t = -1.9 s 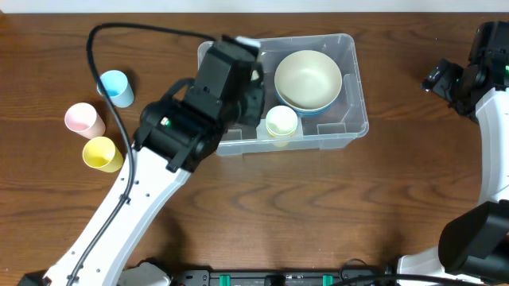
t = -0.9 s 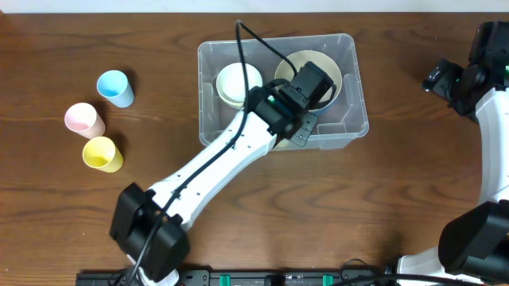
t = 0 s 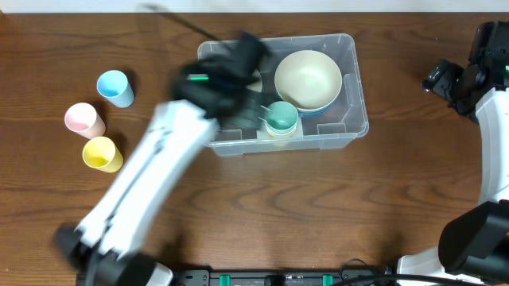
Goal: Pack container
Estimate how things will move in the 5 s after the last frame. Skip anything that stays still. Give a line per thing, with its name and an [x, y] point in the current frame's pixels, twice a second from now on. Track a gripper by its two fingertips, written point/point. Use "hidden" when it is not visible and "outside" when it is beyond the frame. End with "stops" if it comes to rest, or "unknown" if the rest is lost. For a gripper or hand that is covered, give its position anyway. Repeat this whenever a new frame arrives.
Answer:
light blue cup: [116, 88] [116, 88] [116, 88] [117, 93] [119, 100] [134, 83] hidden [229, 124] [231, 127] stops
robot's left gripper: [208, 101]/[250, 110] [105, 65]/[147, 54] [111, 83]/[147, 77] [129, 98]/[142, 96] [136, 103]/[136, 103] [169, 75]/[170, 75] [246, 108]/[247, 109] [244, 133]/[245, 134] [242, 139]/[246, 141] [237, 137]/[250, 142] [225, 121]/[245, 126]

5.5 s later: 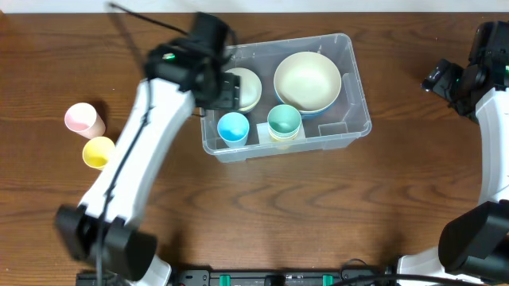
robot's left gripper: [197, 96]/[230, 97] [108, 88]/[148, 78] [67, 100]/[104, 81] [92, 110]/[113, 99] [105, 111]/[106, 111] [121, 87]/[122, 87] [219, 102]/[220, 102] [239, 124]/[240, 125] [240, 134]/[241, 134] [243, 128]/[244, 129] [245, 125]/[246, 125]

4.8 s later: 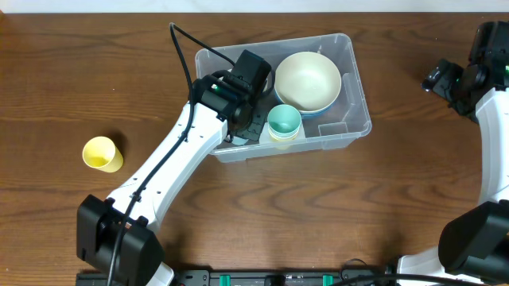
yellow cup: [103, 154] [103, 154] [103, 154] [103, 154] [103, 154] [103, 154] [103, 154] [103, 154] [113, 147] [126, 137] [134, 132]
robot's left gripper: [245, 125]/[246, 125] [246, 124]/[246, 125] [247, 121]/[248, 121] [249, 115]/[249, 116] [236, 109]/[264, 119] [205, 112]/[237, 119] [132, 141]/[167, 135] [112, 149]/[140, 133] [105, 152]/[123, 138] [129, 148]/[129, 148] [193, 100]/[193, 100]

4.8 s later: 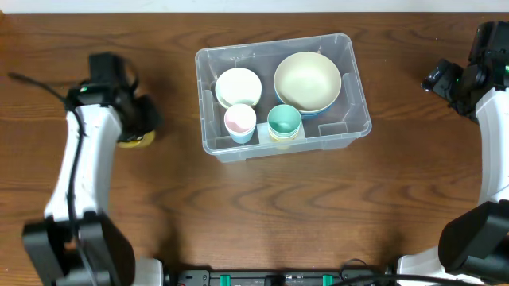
yellow cup: [134, 132] hidden hidden hidden [238, 110] [238, 113] [239, 118] stops
robot's left gripper: [154, 121]/[155, 121] [240, 89]/[241, 90] [256, 117]/[257, 117] [252, 116]/[253, 116] [246, 113]/[247, 113] [249, 117]/[250, 117] [232, 109]/[260, 123] [184, 94]/[235, 109] [138, 152]/[194, 172] [59, 202]/[127, 211] [84, 159]/[144, 159]

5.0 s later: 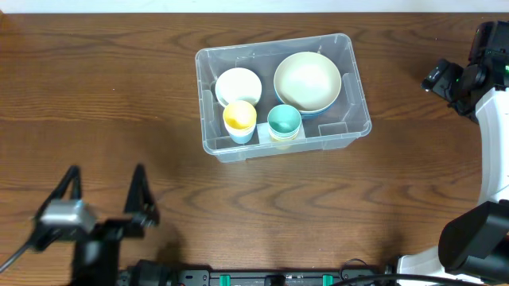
robot's left gripper: [84, 159]/[144, 159] [130, 147]/[177, 149] [141, 158]/[183, 159] [145, 165]/[186, 166] stops
robot's right gripper: [433, 83]/[471, 108] [433, 83]/[471, 108] [433, 83]/[471, 108] [433, 83]/[471, 108] [433, 83]/[471, 108] [431, 81]/[470, 104] [431, 87]/[479, 107] [417, 141]/[460, 155] [390, 154]/[434, 161] stops

